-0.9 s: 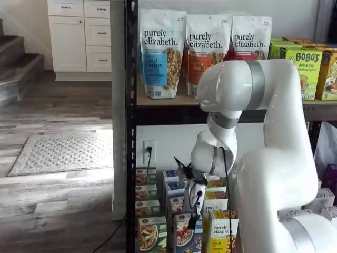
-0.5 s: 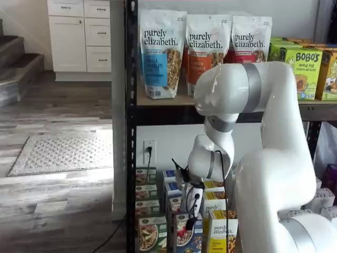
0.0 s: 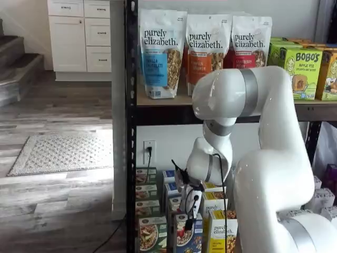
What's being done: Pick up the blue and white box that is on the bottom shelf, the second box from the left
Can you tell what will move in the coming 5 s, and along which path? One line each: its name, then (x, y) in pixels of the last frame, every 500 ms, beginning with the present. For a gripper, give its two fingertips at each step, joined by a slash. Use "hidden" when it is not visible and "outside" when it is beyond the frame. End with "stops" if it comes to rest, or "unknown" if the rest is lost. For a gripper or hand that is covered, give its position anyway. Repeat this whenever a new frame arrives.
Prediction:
white gripper with black fingers: (188, 230)/(190, 220) (188, 229)/(190, 220) (188, 229)/(190, 220) (188, 229)/(190, 220) (189, 229)/(191, 222) (190, 231)/(191, 225) (190, 233)/(191, 227) stops

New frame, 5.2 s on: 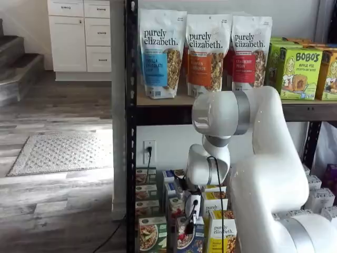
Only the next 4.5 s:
blue and white oatmeal box: (189, 239) (189, 240) (190, 242) (190, 243) (190, 244) (191, 244) (191, 244) (193, 242) (195, 235) (195, 228)
white gripper with black fingers: (189, 234)/(191, 228) (189, 234)/(191, 229) (190, 236)/(191, 230) (190, 237)/(191, 231) (190, 238)/(191, 232) (190, 238)/(191, 232) (190, 237)/(192, 231) (193, 235)/(194, 229) (195, 228)/(195, 223) (196, 219)/(196, 215)

